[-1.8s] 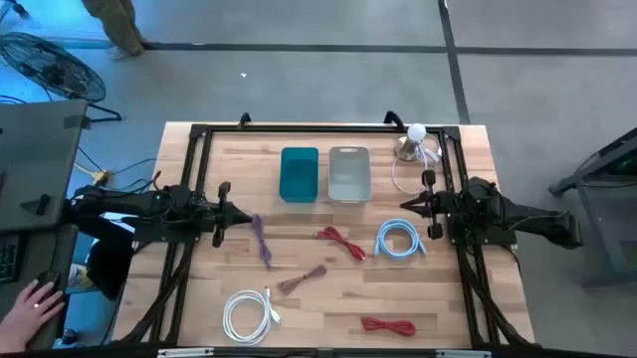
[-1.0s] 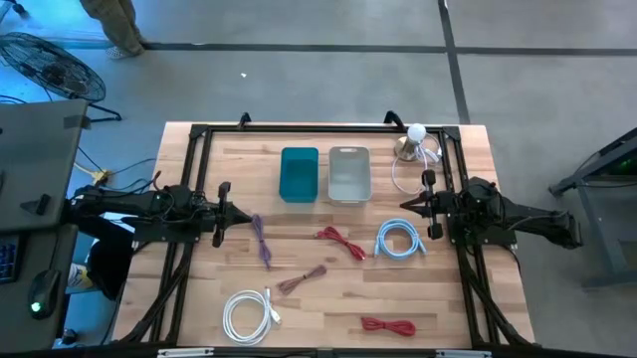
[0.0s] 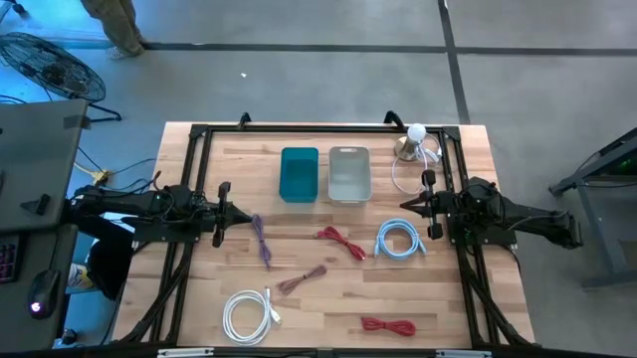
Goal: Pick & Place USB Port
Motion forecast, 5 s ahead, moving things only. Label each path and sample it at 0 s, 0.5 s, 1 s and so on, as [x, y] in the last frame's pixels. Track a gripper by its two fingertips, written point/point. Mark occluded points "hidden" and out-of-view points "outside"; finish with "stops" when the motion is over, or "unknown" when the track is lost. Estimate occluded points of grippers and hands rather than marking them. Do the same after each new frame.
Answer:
robot's right gripper: [400, 206]/[400, 206] [401, 204]/[401, 204] [404, 201]/[404, 201] [400, 195]/[400, 195] [394, 196]/[394, 196] [389, 198]/[389, 198] [384, 214]/[386, 206] [387, 236]/[389, 223] [393, 246]/[396, 232] [391, 260]/[394, 246] [389, 262]/[391, 248]

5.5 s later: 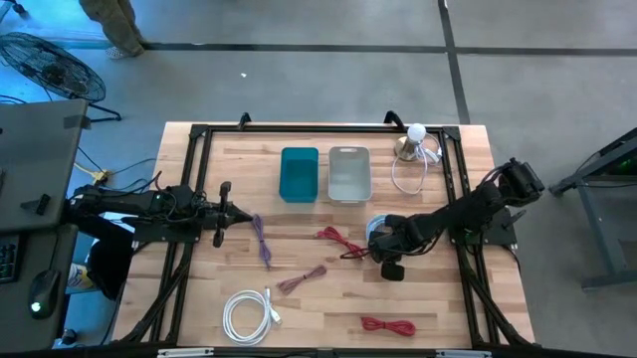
light blue coiled cable: [386, 234] [380, 225] [367, 215] [351, 215] [343, 229] [339, 242] [327, 242] [316, 240] [311, 237] [312, 233] [310, 217]
robot's left gripper: [253, 220]/[253, 220] [253, 220]/[253, 220] [254, 211]/[254, 215] [264, 202]/[262, 221] [296, 211]/[290, 230] [309, 217]/[301, 236] [309, 217]/[302, 235] [309, 217]/[301, 236] [308, 219]/[304, 229] [307, 216]/[306, 219] [307, 211]/[307, 214]
robot's right gripper: [384, 252]/[384, 251] [380, 242]/[380, 242] [364, 232]/[364, 231] [350, 238]/[350, 237] [352, 254]/[352, 253] [351, 260]/[351, 259] [341, 258]/[340, 257] [327, 260]/[327, 259] [325, 253]/[324, 252] [323, 250]/[321, 247] [328, 235]/[326, 219]

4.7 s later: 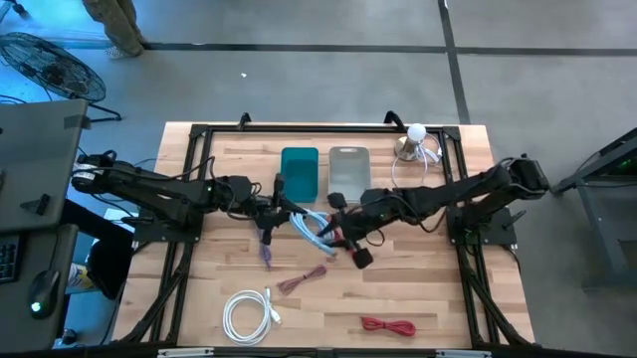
light blue coiled cable: [313, 231] [308, 208] [304, 184] [301, 169] [301, 165] [301, 159] [301, 160] [300, 167] [300, 170] stops
robot's left gripper: [307, 215]/[306, 217] [306, 208]/[306, 210] [293, 174]/[294, 177] [285, 155]/[286, 157] [288, 158]/[288, 160] [289, 154]/[290, 155] [290, 151]/[292, 158] [290, 151]/[293, 163] [302, 149]/[304, 164] [290, 164]/[288, 180] [282, 187]/[278, 202]
robot's right gripper: [320, 245]/[317, 236] [338, 227]/[339, 210] [346, 226]/[347, 210] [346, 227]/[347, 210] [346, 227]/[347, 210] [346, 229]/[347, 212] [347, 233]/[347, 216] [347, 234]/[347, 217] [348, 239]/[347, 222] [360, 213]/[363, 197] [398, 198]/[404, 182]

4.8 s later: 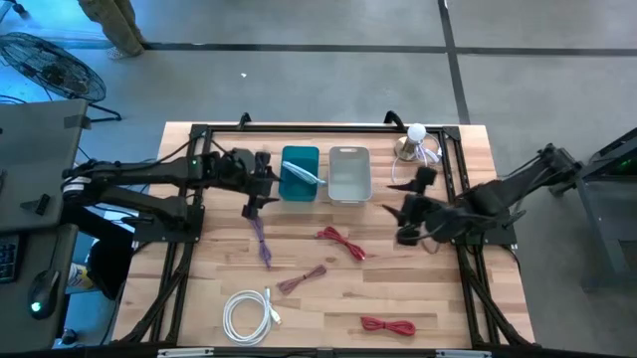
robot's left gripper: [284, 183]/[280, 199] [279, 193]/[274, 208] [262, 219]/[256, 234] [256, 231]/[245, 243] [257, 231]/[243, 237] [259, 231]/[245, 234] [266, 231]/[253, 234] [266, 235]/[252, 238] stops
robot's right gripper: [384, 204]/[389, 187] [396, 202]/[403, 188] [383, 218]/[387, 202] [383, 221]/[386, 206] [382, 218]/[386, 203] [377, 217]/[381, 203] [372, 222]/[376, 208] stops

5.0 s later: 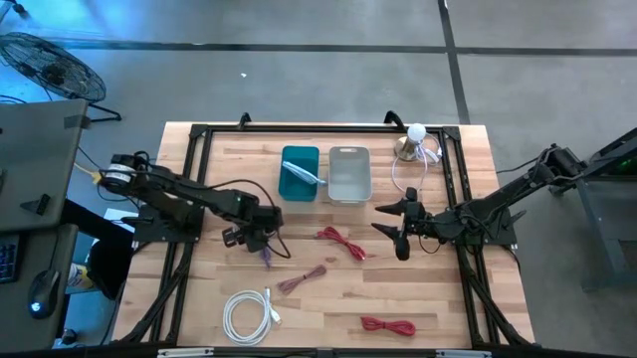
purple bundled cable: [262, 242] [264, 241] [274, 233] [283, 227] [296, 220] [313, 219] [315, 225] [317, 231] [317, 231] [320, 229] [323, 232]
robot's left gripper: [266, 235]/[254, 240] [260, 237]/[258, 237] [275, 231]/[274, 231] [282, 221]/[282, 222] [298, 213]/[298, 214] [316, 215]/[315, 216] [322, 220]/[322, 221] [319, 229]/[319, 229] [320, 230]/[320, 231] [323, 226]/[322, 227] [326, 230]/[326, 231]
robot's right gripper: [372, 224]/[375, 210] [372, 224]/[375, 210] [372, 227]/[374, 213] [372, 230]/[374, 214] [372, 229]/[373, 212] [371, 225]/[373, 208] [349, 239]/[350, 222] [331, 243]/[331, 226] [329, 246]/[328, 228] stops

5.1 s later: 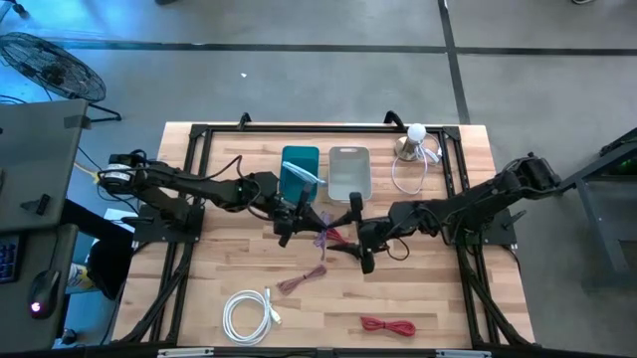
purple bundled cable: [323, 233] [321, 234] [322, 232] [323, 232] [328, 232] [349, 207] [353, 178] [357, 162] [360, 167] [355, 170] [351, 173]
robot's left gripper: [327, 230]/[327, 231] [327, 231]/[327, 231] [326, 232]/[325, 233] [327, 229]/[326, 232] [323, 219]/[315, 230] [306, 225]/[295, 237] [303, 230]/[291, 241] [303, 230]/[291, 241] [307, 229]/[296, 240] [308, 226]/[297, 238] [309, 217]/[300, 230]
robot's right gripper: [328, 247]/[325, 229] [316, 254]/[311, 237] [309, 244]/[309, 244] [310, 243]/[310, 242] [318, 240]/[318, 240] [337, 206]/[337, 206] [337, 169]/[337, 169] [342, 158]/[342, 158] [344, 164]/[344, 164] [341, 164]/[341, 163] [341, 164]/[344, 157]

